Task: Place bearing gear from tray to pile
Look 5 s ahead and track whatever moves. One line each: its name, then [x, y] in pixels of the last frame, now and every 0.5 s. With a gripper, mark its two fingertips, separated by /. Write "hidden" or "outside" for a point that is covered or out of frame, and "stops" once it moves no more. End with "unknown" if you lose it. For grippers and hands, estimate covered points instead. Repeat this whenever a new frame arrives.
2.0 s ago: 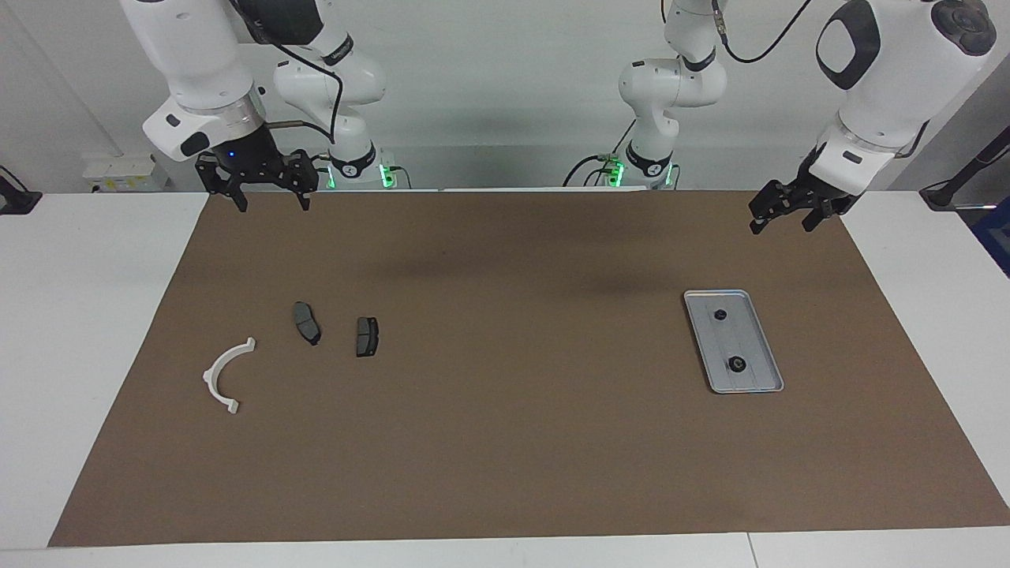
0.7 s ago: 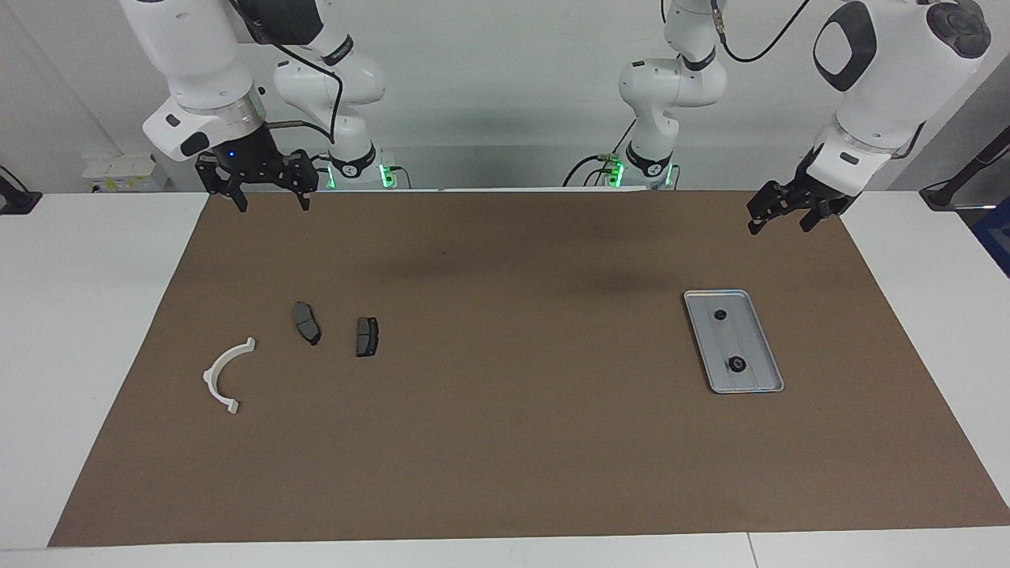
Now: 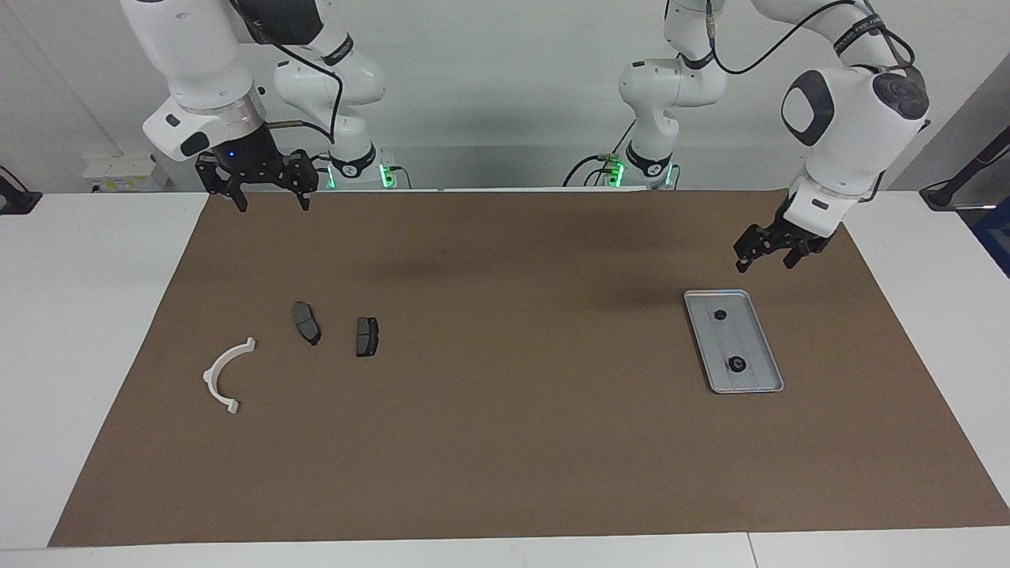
small black bearing gear: [720, 314] [720, 314] [720, 314] [720, 314] [720, 314] [720, 314] [720, 314] [720, 314] [720, 314] [729, 319] [691, 324]
robot's left gripper: [737, 282]/[780, 277] [719, 318]/[759, 315] [708, 327]/[750, 327] [714, 323]/[755, 325] [711, 319]/[752, 321] [706, 315]/[746, 318] [702, 313]/[742, 316] [705, 314]/[738, 316] [716, 317]/[726, 317] [726, 322]/[736, 322] [695, 328]/[706, 327]
robot's right gripper: [246, 207]/[304, 206] [246, 207]/[304, 206] [245, 207]/[303, 206] [245, 207]/[303, 206] [244, 207]/[301, 207] [244, 207]/[301, 207] [244, 207]/[301, 207] [244, 207]/[301, 207] [244, 207]/[301, 207] [246, 215]/[303, 214] [261, 244]/[315, 242]

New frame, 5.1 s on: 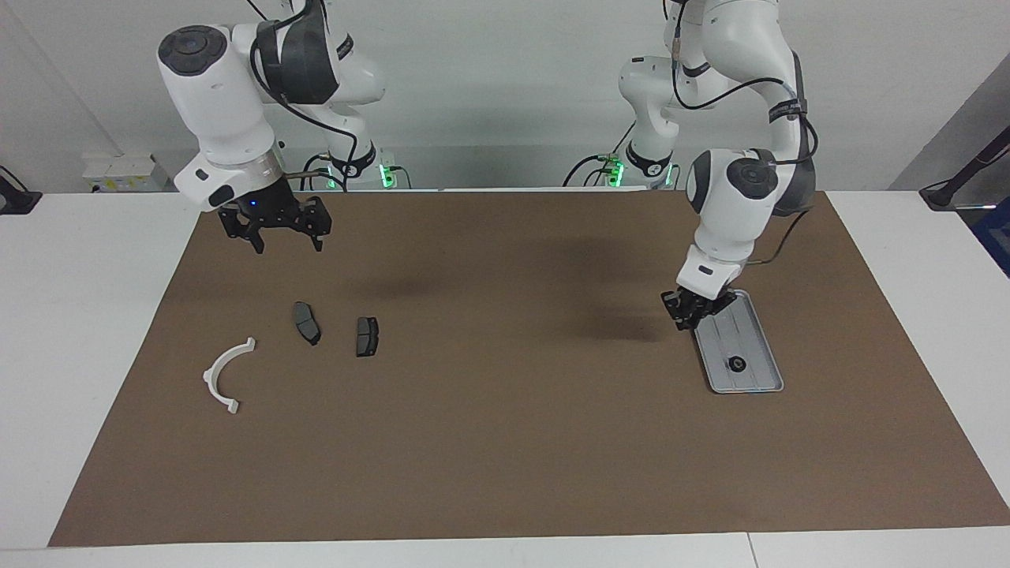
small black bearing gear: [685, 325] [635, 327] [570, 351] stops
robot's left gripper: [685, 328]/[696, 326] [605, 334]/[616, 332] [570, 355]/[580, 352] [564, 358]/[574, 355] [562, 358]/[572, 355] [560, 361]/[586, 352] [667, 372]/[712, 362] [751, 352]/[798, 350] [755, 357]/[800, 356] [728, 362]/[774, 362] [726, 358]/[770, 360]
robot's right gripper: [263, 249]/[317, 247] [282, 284]/[333, 283] [304, 323]/[352, 324] [330, 344]/[376, 345] [333, 344]/[378, 345] [333, 344]/[378, 345] [356, 338]/[401, 342] [409, 321]/[453, 327] [441, 306]/[486, 313] [499, 312]/[541, 323] [529, 322]/[571, 333]

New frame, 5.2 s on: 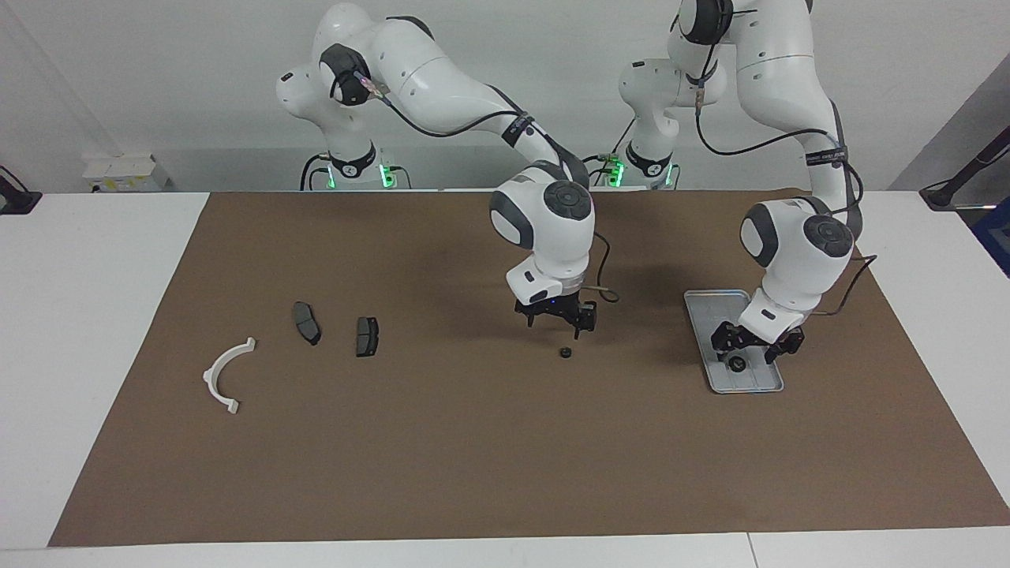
small black bearing gear: [565, 352] [565, 352] [565, 352] [565, 352] [565, 352] [561, 351] [560, 350] [551, 354] [512, 353] [441, 353] [356, 359]
robot's left gripper: [724, 358]/[768, 359] [720, 360]/[763, 361] [717, 360]/[758, 360] [716, 360]/[757, 360] [715, 358]/[756, 358] [716, 356]/[757, 355] [716, 358]/[757, 358] [717, 360]/[758, 360] [716, 364]/[757, 364] [718, 367]/[756, 367] [731, 371]/[746, 371]
robot's right gripper: [533, 325]/[575, 336] [537, 331]/[578, 341] [539, 339]/[576, 349] [541, 341]/[577, 354] [549, 346]/[571, 353] [556, 348]/[566, 352] [556, 349]/[566, 352] [542, 351]/[552, 355] [496, 348]/[508, 350] [406, 350]/[419, 350] [331, 357]/[345, 354]

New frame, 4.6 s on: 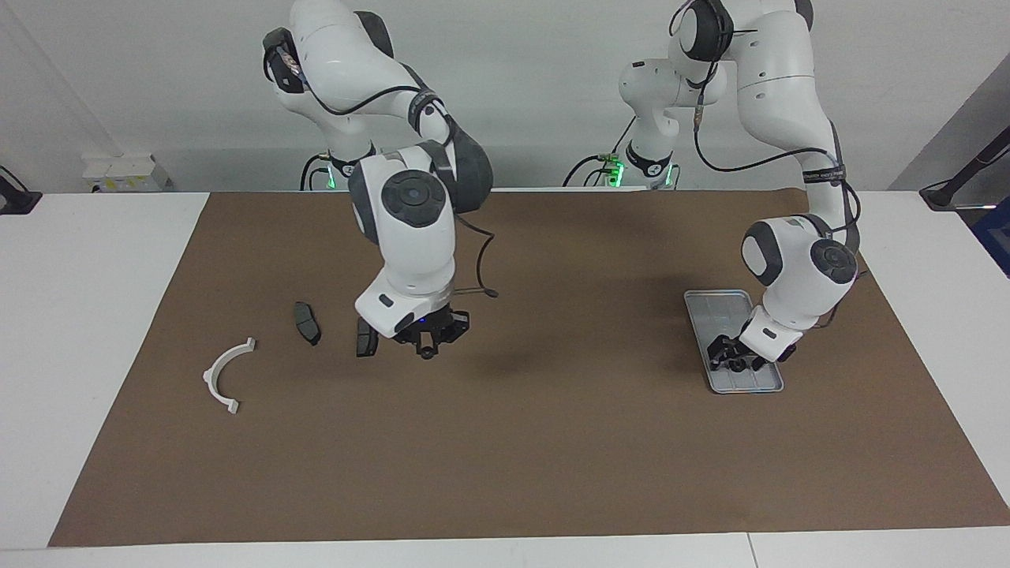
small black bearing gear: [426, 353] [340, 361] [291, 377] [278, 373] stops
larger black bearing gear: [737, 363] [734, 366] [739, 371] [629, 359] [556, 344] [539, 336] [530, 331] stops
robot's left gripper: [720, 368]/[755, 368] [732, 371]/[747, 371] [747, 374]/[763, 372] [637, 367]/[650, 360] [528, 339]/[541, 332] [528, 344]/[539, 336] [528, 340]/[536, 329] [526, 339]/[535, 326] [556, 343]/[588, 319] [705, 349]/[747, 332] [779, 300]/[833, 300]
robot's right gripper: [390, 352]/[404, 351] [320, 358]/[334, 355] [281, 376]/[294, 372] [271, 371]/[283, 367] [270, 367]/[282, 364] [271, 369]/[283, 366] [273, 370]/[285, 367] [274, 373]/[286, 370] [273, 373]/[287, 370] [261, 377]/[304, 365] [268, 357]/[318, 345]

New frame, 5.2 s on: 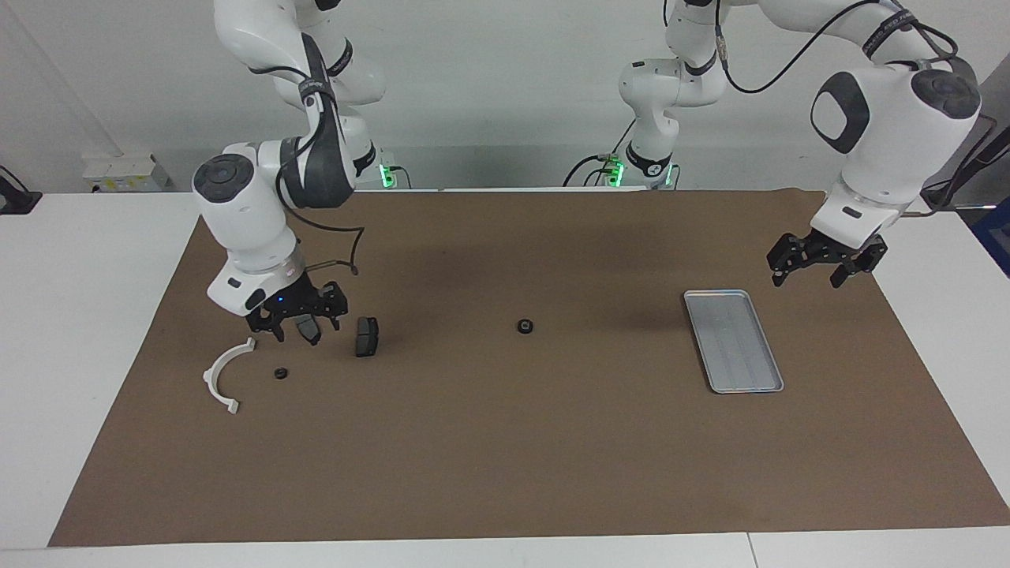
robot's left gripper: [780, 283]/[834, 283] [785, 239]/[838, 235] [775, 223]/[827, 220] [778, 234]/[831, 231] [785, 248]/[840, 246] [785, 249]/[840, 247] [783, 249]/[838, 247] [781, 247]/[835, 246] [779, 250]/[832, 249] stops
robot's right gripper: [283, 338]/[334, 328] [359, 286]/[410, 286] [430, 259]/[477, 266] [476, 275]/[519, 285] [494, 293]/[535, 304] [510, 317]/[550, 329] [507, 326]/[547, 338] [505, 327]/[544, 339] [508, 326]/[544, 338] [516, 326]/[539, 334] [520, 327]/[534, 332]

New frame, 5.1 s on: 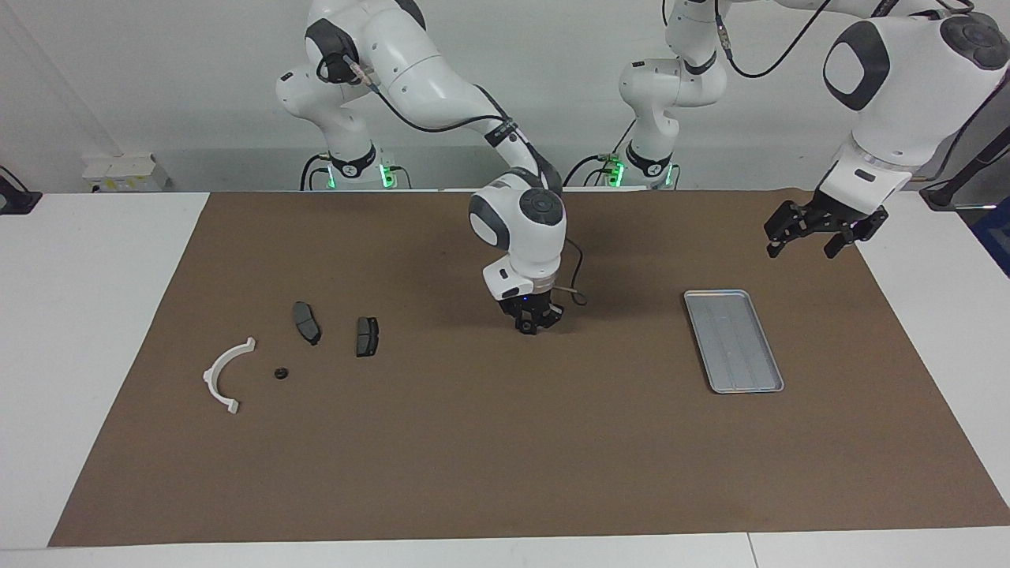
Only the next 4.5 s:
larger black bearing gear: [526, 327] [520, 330] [478, 331] [425, 332] [350, 348] [322, 369] [326, 377] [330, 383] stops
robot's right gripper: [520, 327]/[534, 332] [515, 329]/[530, 335] [466, 331]/[483, 335] [383, 332]/[402, 333] [323, 357]/[342, 355] [313, 373]/[331, 370] [319, 380]/[337, 377] [324, 388]/[341, 385] [323, 387]/[342, 384] [310, 383]/[356, 374]

